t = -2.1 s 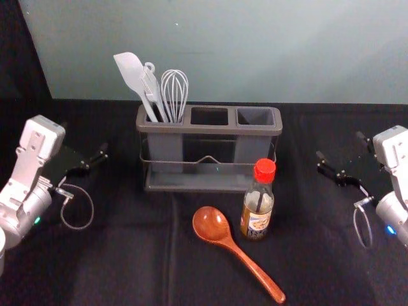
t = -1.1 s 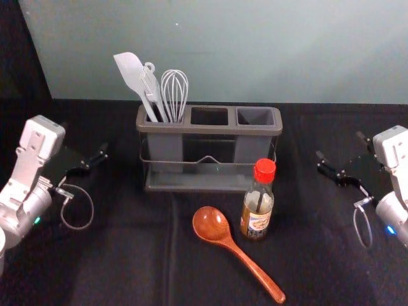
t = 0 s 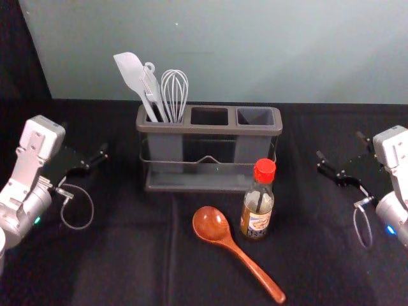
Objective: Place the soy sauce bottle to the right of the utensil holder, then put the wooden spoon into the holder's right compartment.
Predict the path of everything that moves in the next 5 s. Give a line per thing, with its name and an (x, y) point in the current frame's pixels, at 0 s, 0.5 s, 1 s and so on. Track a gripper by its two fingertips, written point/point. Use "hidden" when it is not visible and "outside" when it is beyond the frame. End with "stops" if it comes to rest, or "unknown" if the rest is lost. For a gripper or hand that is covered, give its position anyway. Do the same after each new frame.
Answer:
soy sauce bottle with red cap: (258, 202) (258, 202) (258, 202) (258, 202) (258, 202) (258, 202) (258, 202) (258, 202) (258, 202) (259, 201) (270, 195)
robot's right gripper: (319, 156)/(355, 137) (341, 134)/(382, 115) (341, 168)/(376, 146) (311, 223)/(334, 187) (284, 211)/(306, 176) (262, 195)/(285, 161) (246, 186)/(268, 154) (240, 186)/(262, 152) (242, 181)/(259, 155) (247, 174)/(256, 162) (253, 169)/(262, 156)

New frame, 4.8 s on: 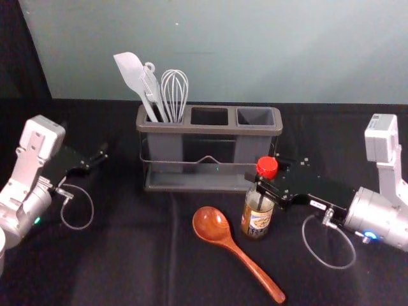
soy sauce bottle with red cap: (260, 200) (284, 187) (337, 170) (323, 147) (308, 138) (300, 136) (296, 138) (295, 140) stops
robot's right gripper: (248, 174)/(257, 161) (274, 160)/(284, 147) (332, 139)/(343, 129) (319, 114)/(330, 107) (302, 107)/(313, 100) (293, 106)/(304, 99) (290, 108)/(301, 101) (289, 110)/(300, 103) (286, 111)/(303, 101) (280, 115)/(309, 98) (284, 109)/(314, 91)

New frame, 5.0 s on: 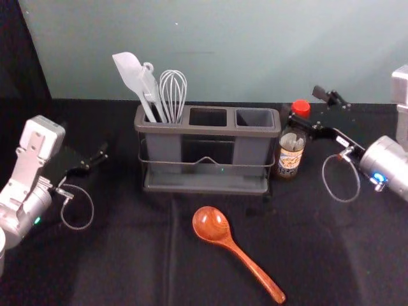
robot's right gripper: (284, 109)/(314, 91) (294, 83)/(328, 62) (287, 78)/(321, 52) (239, 128)/(269, 96) (206, 183)/(235, 155) (195, 216)/(222, 187) (191, 229)/(217, 201) (192, 235)/(218, 208) (192, 237)/(219, 211) stops

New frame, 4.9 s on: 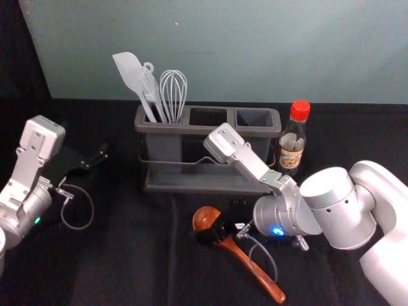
wooden spoon: (234, 249) (234, 249) (234, 246) (229, 236) (222, 200) (220, 146) (241, 81) (249, 58) (254, 45) (253, 50) (254, 69)
robot's right gripper: (193, 238)/(219, 211) (193, 238)/(219, 210) (194, 236)/(216, 212) (194, 234)/(216, 211) (180, 180)/(206, 156) (188, 122)/(218, 94) (217, 51)/(251, 23) (227, 7)/outside (230, 11)/outside (229, 22)/(263, 1) (228, 43)/(261, 22)

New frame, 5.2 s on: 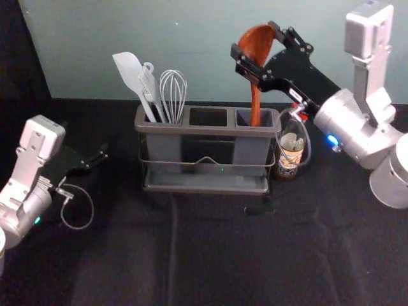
wooden spoon: (256, 79) (260, 95) (259, 108) (256, 115) (255, 120) (254, 123) (254, 124) (255, 126) (260, 126) (265, 125) (266, 124)
robot's right gripper: (234, 52)/(267, 31) (246, 69)/(279, 49) (244, 83)/(275, 64) (242, 92)/(272, 73) (239, 96)/(269, 77) (238, 102)/(268, 83) (238, 101)/(268, 83) (236, 103)/(271, 81) (235, 101)/(271, 78) (243, 83)/(282, 59) (255, 65)/(297, 42)

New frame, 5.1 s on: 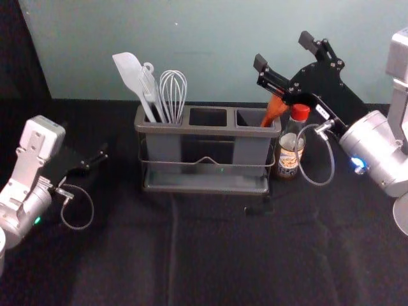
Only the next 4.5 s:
robot's right gripper: (257, 62)/(300, 40) (255, 61)/(298, 39) (294, 40)/(348, 23) (356, 76)/outside (349, 149)/(396, 142) (330, 169)/(371, 163) (323, 174)/(364, 167) stops

